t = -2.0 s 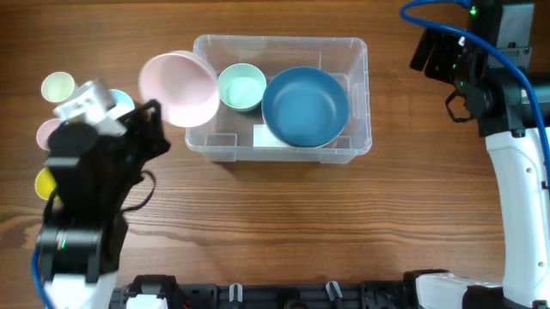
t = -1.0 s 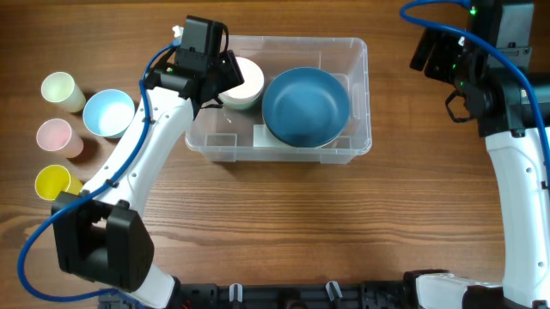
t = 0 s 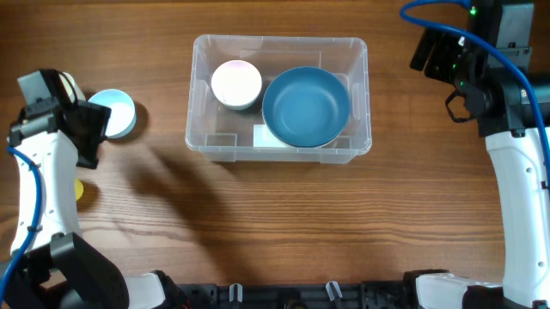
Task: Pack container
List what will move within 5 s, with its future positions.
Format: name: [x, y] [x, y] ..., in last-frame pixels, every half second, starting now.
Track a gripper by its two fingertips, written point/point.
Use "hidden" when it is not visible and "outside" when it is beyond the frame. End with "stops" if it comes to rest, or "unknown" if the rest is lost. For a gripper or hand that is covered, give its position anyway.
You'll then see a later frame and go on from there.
light blue bowl: [110, 113] [110, 113] [110, 113] [120, 114] [135, 103] [158, 77] [223, 68] [239, 72] [237, 79] stops
robot's left gripper: [94, 152]/[104, 119] [111, 155]/[115, 126] [113, 149]/[116, 128] [117, 142]/[118, 136] [131, 128]/[131, 128] [147, 78]/[147, 78] [209, 80]/[209, 80] [213, 79]/[214, 79] [208, 81]/[226, 76] [169, 114]/[193, 107] [96, 174]/[123, 155]

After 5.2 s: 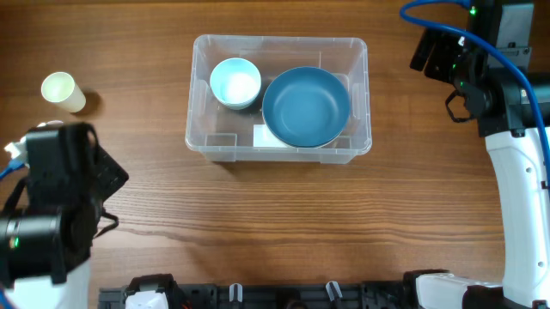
yellow cup: hidden hidden [58, 185] [58, 186] [59, 187] [60, 189] [65, 180] [114, 133] [177, 88] hidden hidden
robot's left gripper: [70, 187]/[105, 161] [83, 162]/[110, 143] [46, 182]/[73, 154] [56, 182]/[81, 156] [66, 187]/[89, 165] [73, 182]/[83, 171] [76, 179]/[77, 179] [107, 108]/[107, 108] [235, 96]/[235, 96] [249, 107]/[250, 107] [253, 114]/[253, 114]

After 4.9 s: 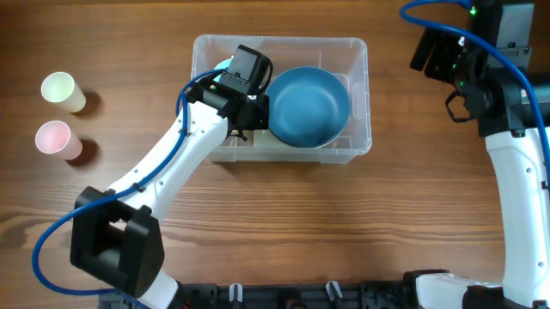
robot's left gripper: [253, 114]/[253, 114] [253, 117]/[253, 117] [251, 122]/[256, 122] [249, 115]/[263, 116] [256, 105]/[271, 106] [156, 99]/[174, 93] [37, 129]/[54, 112] [64, 138]/[85, 125] [78, 135]/[78, 135] [71, 134]/[71, 134] [73, 129]/[73, 129]

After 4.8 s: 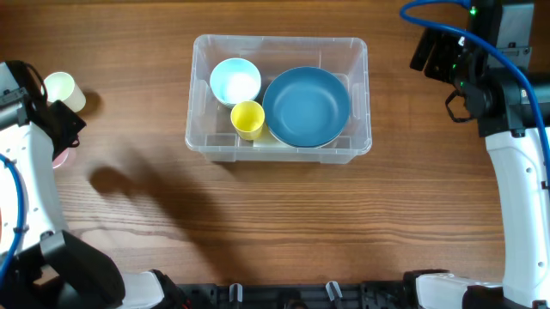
pink cup: [52, 149] hidden hidden hidden [247, 118] stops
robot's left gripper: [65, 136]/[66, 136] [91, 110]/[91, 110] [225, 101]/[225, 101] [265, 96]/[265, 96] [253, 105]/[253, 105] [246, 105]/[259, 105] [92, 100]/[113, 87] [44, 94]/[69, 78] [51, 105]/[74, 92] [61, 89]/[84, 83] [72, 91]/[84, 88]

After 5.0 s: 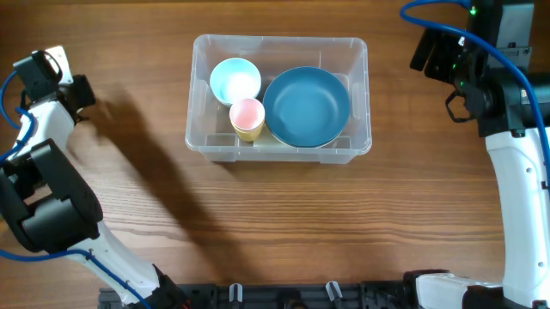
pale green cup: [63, 94] hidden hidden hidden hidden hidden [247, 114] stops
robot's left gripper: [72, 91]/[84, 88] [78, 94]/[78, 94] [121, 31]/[121, 31] [249, 108]/[249, 109] [263, 106]/[264, 106] [262, 114]/[262, 115] [239, 100]/[270, 103] [54, 75]/[99, 46] [50, 77]/[94, 48] stops
robot's right gripper: [427, 43]/[482, 59] [427, 43]/[482, 59] [427, 43]/[482, 59] [427, 43]/[482, 59] [427, 43]/[482, 59] [427, 43]/[482, 59] [427, 43]/[482, 59] [427, 43]/[481, 59] [427, 43]/[482, 59] [479, 51]/[544, 74] [521, 173]/outside

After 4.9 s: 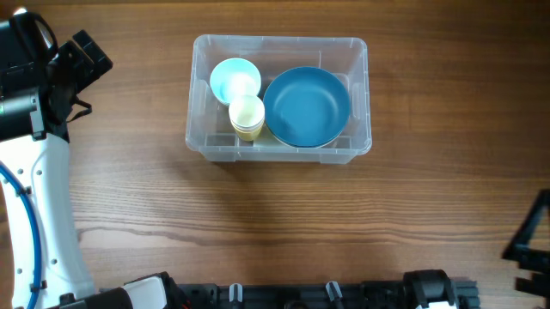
robot's left gripper: [50, 77]/[94, 48] [50, 77]/[94, 48] [50, 77]/[94, 48] [50, 77]/[94, 48] [50, 77]/[94, 48] [50, 77]/[94, 48] [50, 77]/[94, 48] outside/[31, 147] outside/[60, 259] [96, 162]/[145, 153] [123, 167]/[166, 159]
robot's right gripper: outside [416, 148]/[473, 145] [400, 156]/[452, 152] [384, 158]/[431, 153] [380, 161]/[427, 154] stops

